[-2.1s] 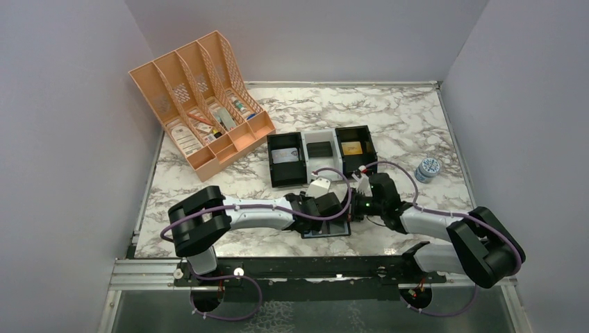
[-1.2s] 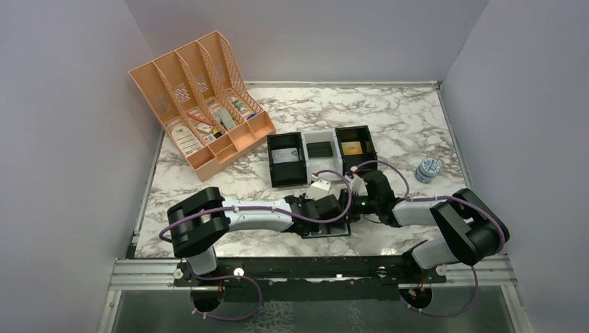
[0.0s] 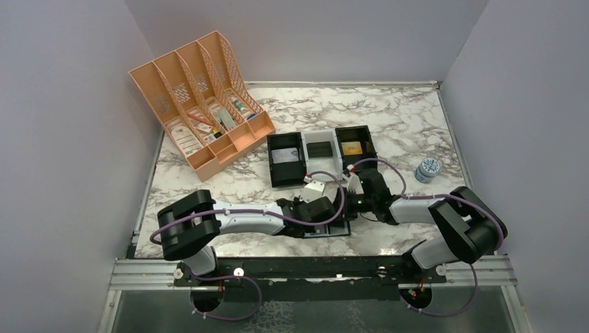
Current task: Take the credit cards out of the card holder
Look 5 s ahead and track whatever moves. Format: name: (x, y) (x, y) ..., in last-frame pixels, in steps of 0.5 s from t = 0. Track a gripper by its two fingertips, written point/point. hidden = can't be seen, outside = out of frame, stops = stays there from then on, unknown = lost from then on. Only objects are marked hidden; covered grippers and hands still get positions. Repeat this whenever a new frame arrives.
black credit card: (337, 222) (337, 222) (337, 222) (337, 222) (337, 222) (336, 220) (336, 220) (336, 219) (336, 218) (336, 217) (335, 208)
robot's left gripper: (305, 221)/(308, 222) (305, 222)/(307, 223) (305, 222)/(307, 223) (305, 222)/(307, 223) (305, 222)/(307, 223) (303, 221)/(309, 223) (311, 216)/(320, 219) (312, 224)/(315, 225) (312, 224)/(315, 225) (312, 224)/(314, 225) (306, 225)/(310, 226)
robot's right gripper: (322, 218)/(325, 219) (323, 217)/(324, 217) (327, 216)/(328, 216) (321, 220)/(324, 220) (325, 219)/(325, 219) (329, 219)/(330, 219) (329, 220)/(330, 220) (328, 217)/(329, 218) (326, 218)/(327, 219) (325, 218)/(326, 218) (335, 208)/(336, 208)

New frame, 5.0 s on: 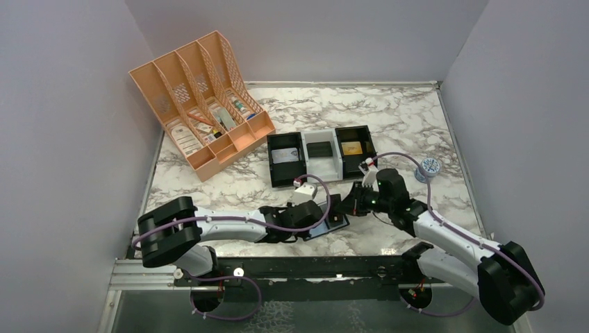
black credit card: (335, 208) (337, 199) (342, 176) (324, 155) (318, 151) stops
robot's left gripper: (306, 225)/(310, 226) (287, 202)/(309, 208) (246, 181)/(275, 185) (230, 182)/(259, 184) (226, 182)/(255, 184) (225, 182)/(254, 183) (224, 182)/(253, 182) (222, 182)/(251, 182) (223, 182)/(252, 183) (225, 183)/(254, 184) (256, 182)/(281, 185)
robot's right gripper: (335, 208)/(336, 208) (338, 200)/(338, 199) (343, 177)/(344, 177) (333, 149)/(333, 148) (327, 147)/(327, 146) (323, 146)/(323, 145) (321, 143)/(321, 142) (321, 148)/(322, 143) (322, 150)/(325, 142) (322, 160)/(342, 146) (328, 194)/(347, 189)

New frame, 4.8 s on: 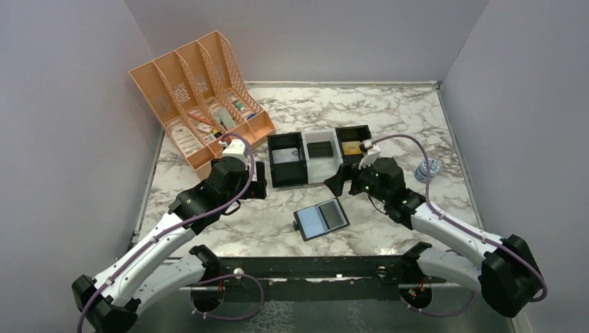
robot's left gripper: (237, 179)/(265, 182) (289, 201)/(309, 206) (314, 214)/(330, 217) (320, 219)/(330, 221) (313, 220)/(322, 221) (312, 220)/(321, 222) (314, 218)/(321, 219) (316, 221)/(322, 221) (317, 221)/(321, 221) (318, 222)/(320, 222) (316, 223)/(316, 223)
robot's right gripper: (325, 181)/(346, 175) (334, 203)/(345, 202) (337, 204)/(345, 204) (337, 213)/(341, 213) (335, 220)/(337, 220) (336, 214)/(339, 214) (334, 219)/(336, 219) (334, 219)/(337, 219) (330, 218)/(333, 218) stops

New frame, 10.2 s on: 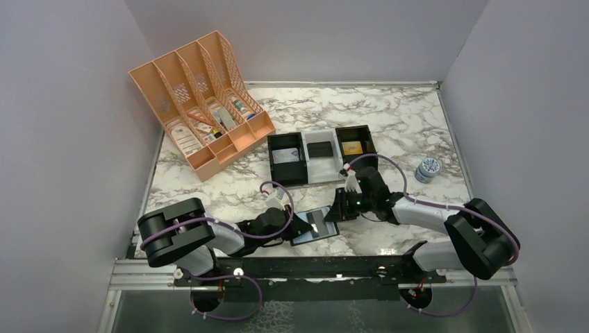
black credit card: (318, 224) (316, 224) (315, 224) (313, 225) (310, 225) (310, 225) (308, 225) (299, 217) (293, 207) (298, 206) (306, 207)
robot's left gripper: (311, 226)/(312, 226) (310, 226)/(314, 225) (314, 225)/(317, 223) (312, 225)/(312, 225) (311, 225)/(311, 225) (311, 226)/(313, 225) (311, 225)/(311, 225) (300, 218)/(300, 218) (294, 209)/(294, 209) (304, 208)/(304, 208) (310, 210)/(310, 210)
robot's right gripper: (325, 219)/(328, 218) (324, 222)/(326, 222) (323, 224)/(325, 224) (323, 223)/(326, 223) (322, 217)/(324, 217) (321, 223)/(324, 222) (320, 223)/(323, 222) (321, 213)/(326, 212) (327, 200)/(340, 199) (325, 205)/(330, 201) (319, 204)/(319, 201)

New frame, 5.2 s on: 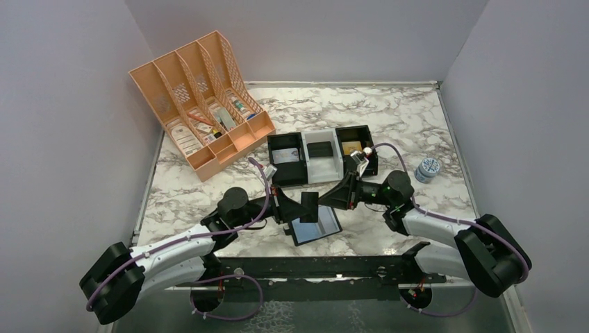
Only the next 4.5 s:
black credit card: (309, 207) (309, 208) (309, 208) (308, 207) (309, 207) (309, 208) (310, 206) (316, 194) (322, 181) (330, 169)
robot's left gripper: (311, 209)/(311, 209) (310, 210)/(310, 210) (309, 210)/(309, 210) (309, 208)/(309, 208) (305, 213)/(305, 213) (305, 213)/(305, 213) (306, 212)/(306, 212) (300, 208)/(308, 215) (268, 182)/(292, 187) (222, 164)/(252, 163)
robot's right gripper: (318, 202)/(318, 201) (318, 202)/(318, 200) (317, 201)/(318, 198) (313, 203)/(313, 203) (313, 205)/(313, 204) (313, 207)/(312, 205) (312, 207)/(311, 206) (312, 202)/(312, 202) (324, 181)/(324, 181) (332, 170)/(333, 170)

